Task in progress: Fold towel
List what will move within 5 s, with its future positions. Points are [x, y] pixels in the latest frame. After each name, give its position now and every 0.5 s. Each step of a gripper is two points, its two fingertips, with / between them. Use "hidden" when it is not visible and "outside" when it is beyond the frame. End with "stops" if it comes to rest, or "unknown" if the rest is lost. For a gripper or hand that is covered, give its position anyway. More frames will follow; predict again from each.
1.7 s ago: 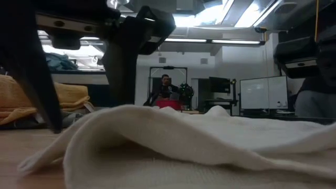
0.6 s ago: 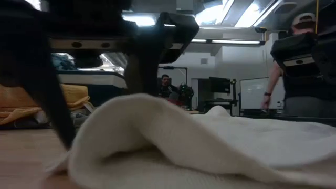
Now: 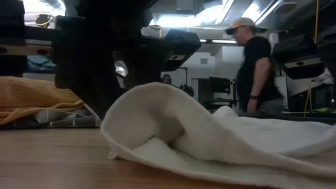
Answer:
white striped towel: [226, 139] [215, 117] [205, 94] [201, 77] [219, 81] [237, 83] [244, 86] [240, 87] [242, 87] [241, 95] [236, 102]
robot's left gripper: [155, 136]/[138, 141] [128, 139]/[127, 140] outside [124, 35]/[124, 35] [147, 47]/[147, 47] [173, 62]/[173, 62] [179, 68]/[179, 68] [178, 71]/[178, 71] [185, 66]/[185, 66] [182, 72]/[182, 72] [182, 89]/[182, 89]
robot's right gripper: outside outside outside outside [276, 9]/[276, 9] [292, 31]/[292, 31] [263, 43]/[263, 43] [254, 47]/[254, 47] [264, 55]/[264, 55] [260, 71]/[260, 71] [251, 82]/[251, 82]

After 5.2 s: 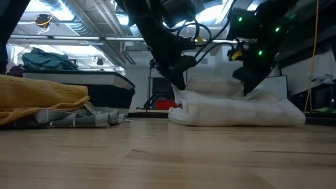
white striped towel: [234, 105] [227, 107] [228, 112] [229, 114] [229, 114] [228, 114] [228, 115] [224, 116] [218, 116] [212, 116] [205, 116]
robot's left gripper: [182, 90]/[182, 90] [176, 91]/[176, 91] [169, 99]/[173, 101] [160, 111]/[162, 113] [158, 112]/[158, 114] [202, 102]/[202, 102] [192, 131]/[192, 131] [190, 136]/[190, 136] [175, 142]/[175, 142] [174, 83]/[174, 83] [145, 83]/[145, 83]
robot's right gripper: [247, 94]/[247, 94] [238, 101]/[238, 101] [250, 108]/[253, 106] [254, 113]/[258, 112] [252, 108]/[255, 108] [242, 104]/[245, 105] [239, 104]/[243, 103] [239, 121]/[243, 119] [258, 115]/[263, 110] [250, 81]/[256, 84] [248, 62]/[251, 71]

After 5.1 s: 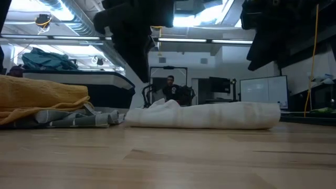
white striped towel: [204, 115] [204, 115] [204, 115] [204, 115] [204, 115] [209, 119] [215, 122] [222, 123] [225, 123] stops
robot's left gripper: [146, 82]/[146, 82] [175, 76]/[175, 76] [174, 78]/[174, 78] [150, 90]/[150, 90] [140, 104]/[140, 104] [132, 133]/[132, 133] [225, 118]/[225, 118] [235, 77]/[235, 77] [179, 52]/[179, 52] [124, 83]/[124, 83] [69, 64]/[69, 64]
robot's right gripper: [247, 61]/[250, 71] [236, 80]/[240, 84] [229, 87]/[235, 89] [230, 90]/[236, 94] [219, 78]/[224, 86] [229, 78]/[233, 86] [258, 70]/[256, 83] [278, 47]/[274, 64] [241, 27]/[242, 45] [205, 19]/[209, 44] [156, 20]/[164, 49]

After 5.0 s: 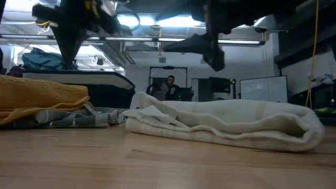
white striped towel: [225, 123] [225, 123] [225, 123] [231, 121] [235, 120] stops
yellow towel: [38, 99] [38, 99] [43, 101] [58, 107] stops
gray checked towel: [60, 118] [60, 118] [70, 119] [96, 123] [101, 123] stops
robot's left gripper: [69, 64]/[69, 64] [41, 60]/[41, 60] [45, 112]/[45, 112] [91, 114]/[91, 113] [79, 69]/[79, 69] [28, 87]/[33, 84] [2, 110]/[21, 106] [5, 113]/[24, 109] [4, 116]/[23, 113] [8, 115]/[27, 111] [5, 130]/[25, 128]
robot's right gripper: [156, 20]/[164, 49] [147, 28]/[157, 55] [148, 31]/[158, 57] [148, 29]/[157, 56] [147, 45]/[156, 66] [153, 60]/[163, 80] [157, 70]/[168, 88] [143, 97]/[157, 114] [155, 104]/[170, 115] [146, 112]/[160, 124] [136, 106]/[151, 120]

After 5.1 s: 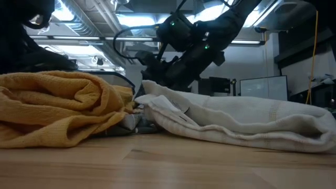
yellow towel: [60, 108] [55, 107] [52, 105] [57, 100] [66, 95] [88, 86] [109, 62] [133, 46] [159, 49] [195, 55] [232, 62]
gray checked towel: [100, 123] [94, 121] [86, 109] [81, 97] [78, 85] [75, 76] [82, 56] [89, 47] [103, 50] [135, 55] [167, 64]
robot's left gripper: [10, 130]/[28, 127] [26, 128]/[30, 127] [28, 122]/[28, 122] [36, 93]/[36, 93] [50, 81]/[50, 81] [61, 58]/[61, 58] [68, 42]/[68, 42] [87, 27]/[87, 27] [105, 27]/[105, 27] [127, 27]/[127, 27] [148, 42]/[148, 42]
robot's right gripper: [131, 107]/[146, 122] [119, 109]/[126, 117] [106, 88]/[108, 90] [97, 67]/[98, 69] [95, 57]/[96, 60] [92, 54]/[93, 56] [84, 24]/[85, 26] [85, 22]/[86, 23] [100, 33]/[101, 35] [130, 43]/[131, 44] [157, 56]/[158, 57]

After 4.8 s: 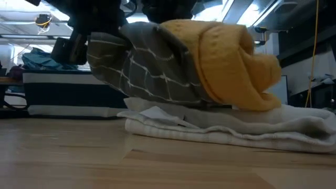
yellow towel: [219, 64] [252, 59] [255, 71] [247, 74] [245, 84] [240, 87] [239, 87] [239, 89] [238, 91] [234, 97] [233, 95]
gray checked towel: [152, 65] [190, 62] [211, 77] [207, 82] [200, 91] [196, 97] [195, 98] [194, 101] [192, 105] [189, 110] [189, 110]
robot's left gripper: [138, 38]/[138, 38] [172, 36]/[172, 36] [192, 49]/[192, 49] [189, 57]/[190, 55] [176, 73]/[185, 58] [134, 90]/[144, 69] outside [189, 35]/[189, 34] [187, 91]/[187, 91] [181, 125]/[181, 125] [187, 85]/[187, 84]
robot's right gripper: [146, 52]/[147, 53] [175, 51]/[176, 51] [192, 58]/[193, 58] [192, 59]/[193, 60] [203, 60]/[207, 63] [216, 64]/[220, 65] [227, 49]/[229, 53] [227, 27]/[227, 34] [217, 70]/[222, 73] [225, 120]/[233, 122] [222, 73]/[230, 80]

